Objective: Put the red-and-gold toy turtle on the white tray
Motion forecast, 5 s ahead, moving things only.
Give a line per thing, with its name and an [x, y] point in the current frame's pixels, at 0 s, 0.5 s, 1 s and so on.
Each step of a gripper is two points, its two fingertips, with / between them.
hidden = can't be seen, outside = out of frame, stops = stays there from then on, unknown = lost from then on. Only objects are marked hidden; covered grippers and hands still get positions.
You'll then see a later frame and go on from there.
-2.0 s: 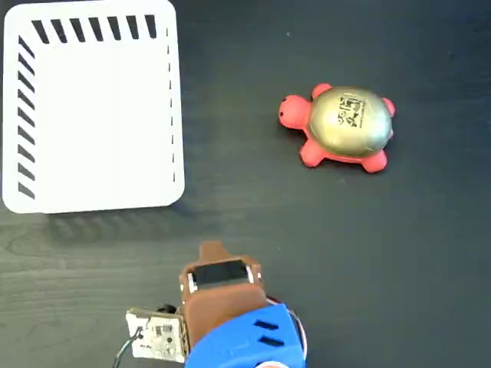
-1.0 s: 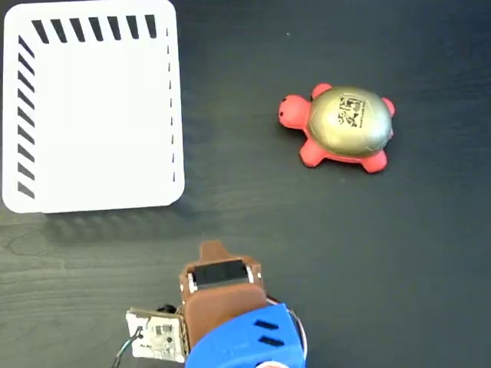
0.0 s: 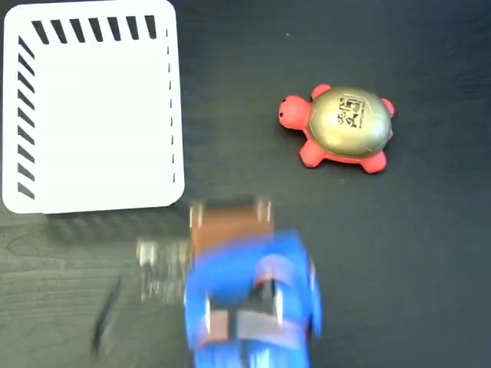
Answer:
red-and-gold toy turtle: [341, 126] [341, 126] [341, 126] [341, 126] [341, 126] [341, 126] [341, 128] [341, 130] [345, 138] hidden hidden
robot gripper: [232, 218]/[232, 226] [299, 165]/[297, 178] [341, 132]/[338, 152] [361, 101]/[347, 155] [363, 85]/[345, 157] [360, 83]/[343, 158] [357, 91]/[342, 159] [355, 99]/[342, 159] [359, 108]/[346, 166] [300, 94]/[294, 154] [230, 77]/[234, 139]

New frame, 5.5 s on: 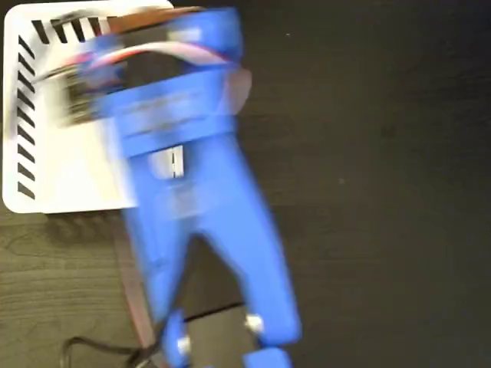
robot gripper: [165, 61]/[178, 125] [75, 75]/[101, 133] [80, 70]/[104, 129] [88, 66]/[112, 126] [92, 52]/[117, 125] [84, 11]/[115, 127] [90, 7]/[118, 114] [103, 6]/[124, 68] [192, 34]/[202, 72] [235, 134]/[238, 157] [240, 213]/[241, 225]

